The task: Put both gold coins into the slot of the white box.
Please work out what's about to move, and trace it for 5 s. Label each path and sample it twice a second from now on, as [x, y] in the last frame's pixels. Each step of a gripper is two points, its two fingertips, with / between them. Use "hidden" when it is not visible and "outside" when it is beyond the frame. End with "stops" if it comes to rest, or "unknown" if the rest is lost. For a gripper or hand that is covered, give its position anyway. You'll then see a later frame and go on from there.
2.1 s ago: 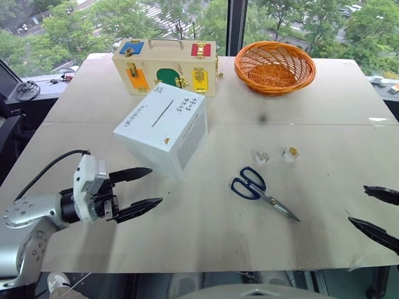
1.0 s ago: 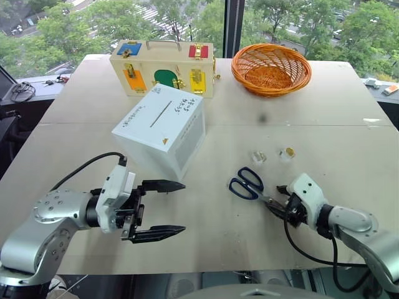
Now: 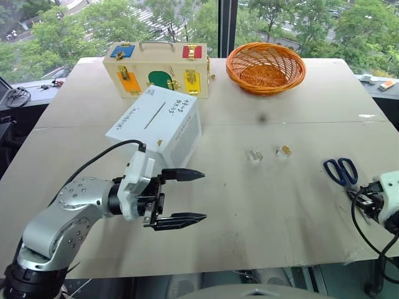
gold coin: [287, 150] [287, 150] [289, 150] [289, 150] [289, 150] [283, 146] [269, 137] [251, 131] [238, 142] [230, 152] [229, 154]
left gripper: [205, 176]/[207, 216] [208, 181]/[213, 227] [206, 159]/[224, 197] [202, 160]/[217, 195] [202, 166]/[216, 202] [201, 155]/[215, 192] [199, 126]/[208, 160] [222, 129]/[225, 150] [216, 140]/[216, 164] [225, 146]/[225, 160] [229, 148]/[229, 157]
right gripper: [353, 189]/[347, 191] [321, 150]/[299, 161] [299, 147]/[283, 154] [294, 149]/[285, 155] [293, 149]/[286, 154] [286, 145]/[284, 148] [272, 135]/[270, 140] [256, 129]/[253, 135] [243, 138]/[240, 145] [234, 149]/[231, 156] [233, 152]/[229, 159]

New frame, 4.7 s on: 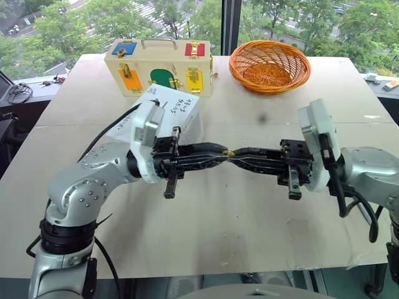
gold coin: [228, 154] [229, 154] [229, 155] [229, 156] [229, 157] [230, 158] [229, 159] [231, 159] [231, 157] [206, 122] [181, 87]
left gripper: [228, 149]/[228, 157] [229, 148]/[230, 156] [230, 150]/[230, 158] [230, 151]/[231, 160] [230, 156]/[231, 164] [230, 160]/[232, 168] [229, 158]/[233, 168] [229, 156]/[233, 165] [229, 158]/[234, 164] [204, 124]/[208, 129] [179, 90]/[182, 94]
right gripper: [233, 152]/[229, 159] [233, 152]/[229, 159] [233, 153]/[229, 161] [233, 154]/[229, 162] [234, 154]/[230, 161] [235, 154]/[232, 161] [234, 155]/[231, 162] [236, 155]/[233, 162] [237, 153]/[233, 161] [266, 139]/[257, 159] [295, 124]/[281, 158]

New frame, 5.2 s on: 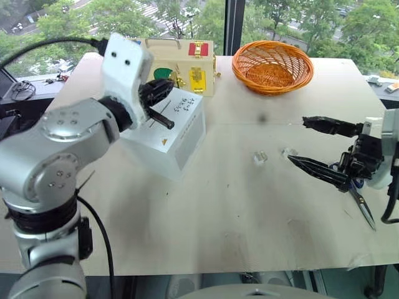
gold coin: [173, 77] [154, 103] [157, 111] [155, 111] hidden hidden hidden hidden hidden hidden hidden
gold coin: [263, 155] [263, 155] [262, 155] [261, 155] [261, 155] [261, 155] [261, 155] [261, 154] [262, 150] [253, 151] [238, 159]
left gripper: [171, 80]/[174, 83] [153, 105]/[155, 108] [156, 113]/[158, 116] [165, 130]/[170, 139] [192, 173]/[202, 196] [196, 168]/[205, 193] [205, 170]/[216, 196] [204, 172]/[216, 198] [195, 169]/[206, 193] [202, 165]/[210, 186] [214, 159]/[221, 176]
right gripper: [303, 120]/[287, 156] [300, 118]/[289, 157] [298, 98]/[286, 141] [287, 110]/[275, 145] [267, 156]/[255, 171] [262, 149]/[251, 156] [262, 150]/[256, 155] [262, 150]/[259, 154] [263, 147]/[261, 151] [255, 147]/[254, 152] [239, 153]/[240, 159]

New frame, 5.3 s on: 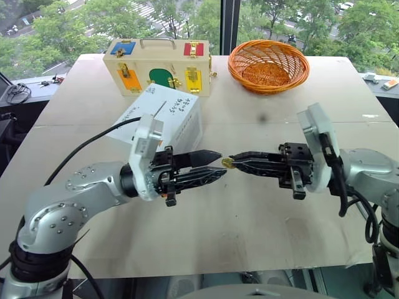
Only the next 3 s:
gold coin: [228, 163] [234, 159] [215, 141] [180, 114] [152, 97] [155, 105] [160, 110]
left gripper: [222, 155]/[227, 170] [229, 155]/[232, 163] [212, 140]/[214, 144] [177, 114]/[180, 118] [150, 98]/[153, 101] [154, 107]/[157, 109] [158, 111]/[161, 114]
right gripper: [230, 157]/[232, 164] [235, 152]/[237, 159] [255, 141]/[252, 157] [282, 128]/[274, 159] [304, 118]/[292, 161] [303, 120]/[292, 163] [302, 121]/[291, 165]

